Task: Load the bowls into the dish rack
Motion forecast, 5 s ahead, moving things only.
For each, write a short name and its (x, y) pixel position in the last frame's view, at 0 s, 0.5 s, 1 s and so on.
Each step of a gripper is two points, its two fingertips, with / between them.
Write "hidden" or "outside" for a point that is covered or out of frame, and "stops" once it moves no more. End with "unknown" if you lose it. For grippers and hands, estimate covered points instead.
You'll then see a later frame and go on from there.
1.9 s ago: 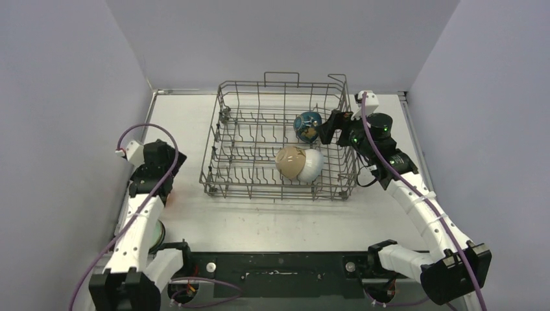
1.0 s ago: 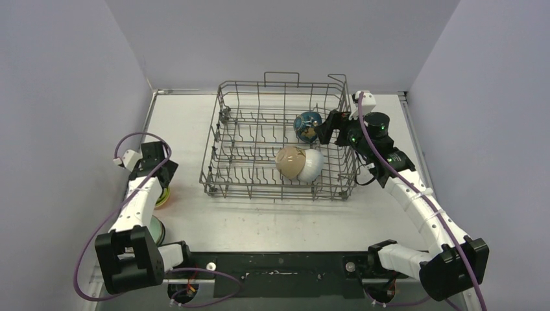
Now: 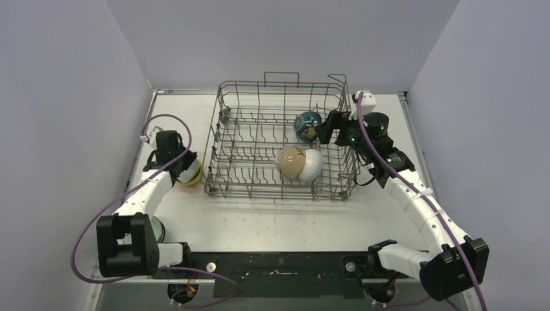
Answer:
green square bowl with white interior: (185, 168) (177, 153) (216, 130) (255, 130) (255, 140) (249, 139) (251, 139) (253, 139) (280, 129) (282, 122) (271, 114)
robot's left gripper: (193, 157)/(194, 155) (180, 144)/(181, 143) (226, 117)/(227, 116) (255, 116)/(255, 115) (254, 130)/(254, 129) (248, 126)/(248, 125) (249, 129)/(249, 128) (250, 137)/(250, 129) (237, 142)/(240, 125) (230, 146)/(242, 135) (245, 140)/(250, 133)
robot's right gripper: (317, 128)/(339, 126) (316, 128)/(339, 126) (292, 138)/(312, 129) (260, 158)/(278, 143) (262, 148)/(282, 136) (250, 157)/(270, 144) (244, 154)/(266, 139) (251, 148)/(263, 140) (273, 138)/(286, 134) (280, 133)/(291, 130) (269, 121)/(276, 118)

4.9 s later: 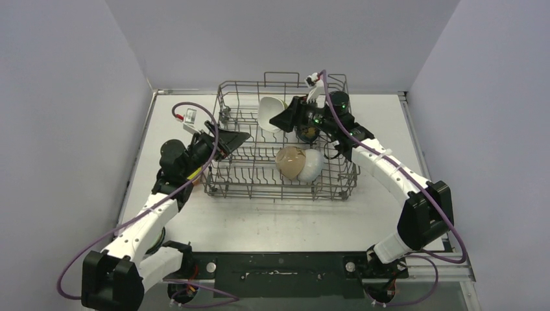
green square bowl with white interior: (272, 114) (264, 113) (261, 114) (256, 116) (259, 126) (261, 137) (258, 143) stops
robot's left gripper: (242, 140)/(249, 133) (251, 133)/(252, 129) (254, 124)/(254, 124) (247, 125)/(249, 124) (249, 135)/(251, 134) (236, 129)/(249, 127) (246, 139)/(252, 139) (249, 143)/(256, 141) stops
robot's right gripper: (271, 121)/(279, 118) (264, 120)/(268, 117) (262, 123)/(265, 119) (255, 128)/(267, 122) (263, 129)/(267, 128) (265, 139)/(270, 136) (258, 150)/(261, 146) (254, 152)/(257, 148) (252, 152)/(255, 149) (252, 149)/(259, 143) (259, 141)/(269, 136)

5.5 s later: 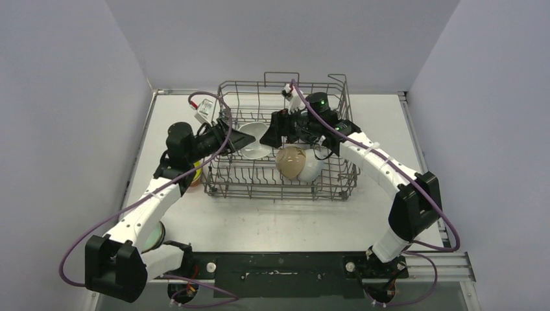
green square bowl with white interior: (254, 140) (256, 143) (263, 153) (261, 153) (261, 153) (265, 154) (265, 154) (267, 154) (267, 153) (263, 145) (263, 140)
robot's left gripper: (249, 139)/(254, 137) (248, 142)/(257, 140) (257, 151)/(268, 151) (255, 151)/(268, 151) (254, 149)/(267, 151) (257, 147)/(269, 149) (254, 147)/(264, 150) (255, 147)/(264, 150) (255, 146)/(261, 149) (241, 141)/(248, 141) (253, 138)/(260, 137)
robot's right gripper: (261, 141)/(275, 133) (279, 136)/(298, 129) (294, 130)/(316, 123) (297, 132)/(319, 125) (297, 132)/(320, 125) (300, 134)/(323, 127) (301, 135)/(323, 128) (305, 137)/(327, 130) (307, 139)/(329, 133) (287, 136)/(303, 131) (259, 148)/(273, 144)

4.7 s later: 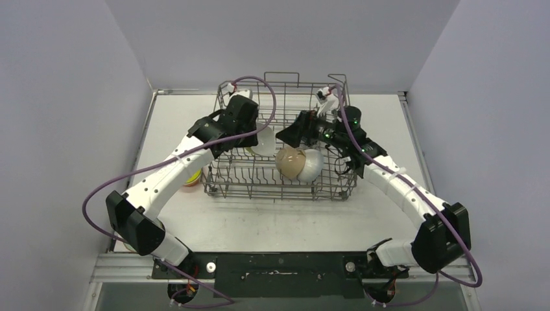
green square bowl with white interior: (260, 141) (266, 139) (271, 137) (276, 135) (276, 134) (277, 129) (275, 123) (274, 119) (276, 117) (277, 116) (279, 121)
robot's left gripper: (247, 139)/(253, 138) (253, 137)/(260, 137) (245, 140)/(268, 138) (259, 140)/(272, 135) (270, 137)/(275, 134) (270, 134)/(276, 130) (268, 120)/(279, 117) (268, 115)/(281, 114) (272, 118)/(285, 119) (270, 115)/(283, 115) (274, 120)/(286, 120)
robot's right gripper: (276, 135)/(291, 130) (262, 144)/(270, 142) (275, 134)/(277, 134) (275, 134)/(277, 133) (275, 135)/(276, 134) (276, 133)/(291, 130) (305, 121)/(327, 119) (322, 114)/(347, 112) (324, 116)/(349, 114) stops

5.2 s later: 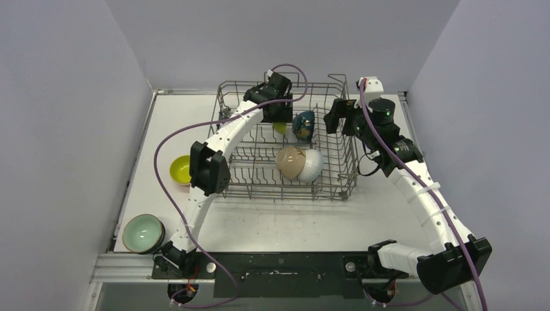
yellow-green round bowl: (186, 170) hidden (186, 170) (186, 170) (186, 170) (186, 170) (188, 169) (190, 168) (191, 168) (190, 157) (181, 138)
robot's left gripper: (272, 121)/(287, 121) (265, 123)/(288, 122) (235, 112)/(260, 109) (176, 142)/(200, 130) (172, 177)/(189, 158) (170, 186)/(182, 168) (179, 179)/(180, 178) (179, 181)/(180, 179) (180, 181)/(181, 179) (180, 169)/(181, 168) (171, 151)/(172, 149)
robot's right gripper: (326, 117)/(351, 115) (325, 118)/(350, 116) (320, 121)/(344, 118) (312, 126)/(334, 123) (310, 128)/(332, 125) (310, 129)/(331, 125) (309, 130)/(331, 126) (309, 130)/(331, 126) (309, 130)/(331, 126) (307, 130)/(328, 126) (293, 137)/(312, 132)

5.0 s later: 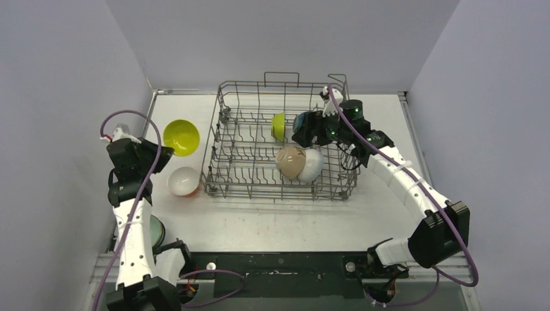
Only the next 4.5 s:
yellow-green round bowl: (181, 137) (230, 120) (260, 134) (272, 138) (275, 138) (273, 139) (273, 141) (273, 141) (268, 136) (262, 125)
robot's left gripper: (171, 150)/(172, 149) (217, 125)/(218, 125) (250, 138)/(251, 138) (258, 137)/(262, 136) (247, 137)/(265, 134) (258, 139)/(267, 136) (265, 146)/(273, 143) (265, 145)/(272, 142) (259, 140)/(268, 138) (253, 128)/(265, 126)
robot's right gripper: (293, 138)/(312, 132) (276, 137)/(293, 131) (271, 135)/(289, 130) (282, 136)/(284, 136) (281, 138)/(282, 137) (276, 138)/(277, 138) (275, 139)/(276, 139) (270, 139)/(282, 135) (287, 125)/(303, 121) (294, 124)/(312, 119)

